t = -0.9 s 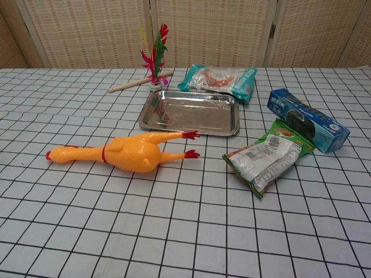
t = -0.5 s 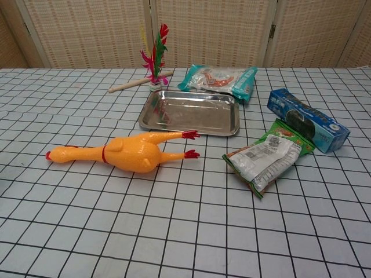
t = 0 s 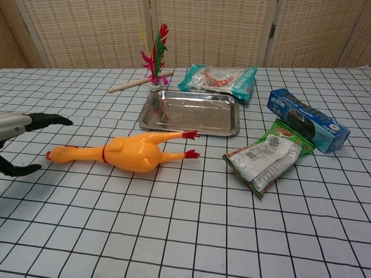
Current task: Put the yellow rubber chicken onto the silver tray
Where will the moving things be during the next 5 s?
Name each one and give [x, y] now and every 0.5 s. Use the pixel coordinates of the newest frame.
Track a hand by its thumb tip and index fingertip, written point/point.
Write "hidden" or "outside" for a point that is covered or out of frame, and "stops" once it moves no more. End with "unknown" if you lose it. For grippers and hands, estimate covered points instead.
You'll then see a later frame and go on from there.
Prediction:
yellow rubber chicken: [125, 153] [125, 153] [123, 155] [129, 142] [140, 135] [157, 134] [158, 132] [159, 132] [161, 133] [166, 136] [163, 127]
left robot hand: [41, 167]/[72, 123] [74, 169]/[99, 133] [100, 166]/[117, 140] [107, 152]/[122, 127] [118, 145]/[133, 120] [135, 144]/[150, 117] [135, 140]/[152, 113] [135, 138]/[152, 111] [131, 135]/[148, 113] [137, 135]/[155, 113] [133, 129]/[151, 106]
right robot hand: outside outside outside outside [355, 139]/[321, 72] [242, 156]/[210, 90] [192, 158]/[180, 111] [194, 158]/[183, 110] [208, 164]/[177, 97] [205, 167]/[185, 115] [201, 155]/[188, 107]

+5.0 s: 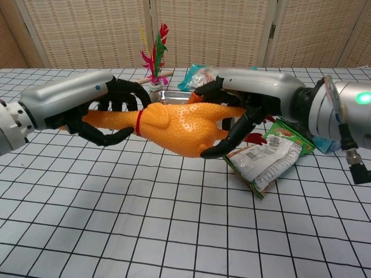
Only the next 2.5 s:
yellow rubber chicken: [163, 127] [164, 119] [195, 104] [206, 108] [209, 114] [209, 116]
left robot hand: [133, 129]/[151, 106] [131, 116]/[144, 100] [169, 101]/[177, 89] [184, 103]/[194, 83] [190, 96]/[203, 66] [103, 116]/[123, 65]
right robot hand: [201, 155]/[188, 107] [279, 115]/[248, 18] outside outside outside outside

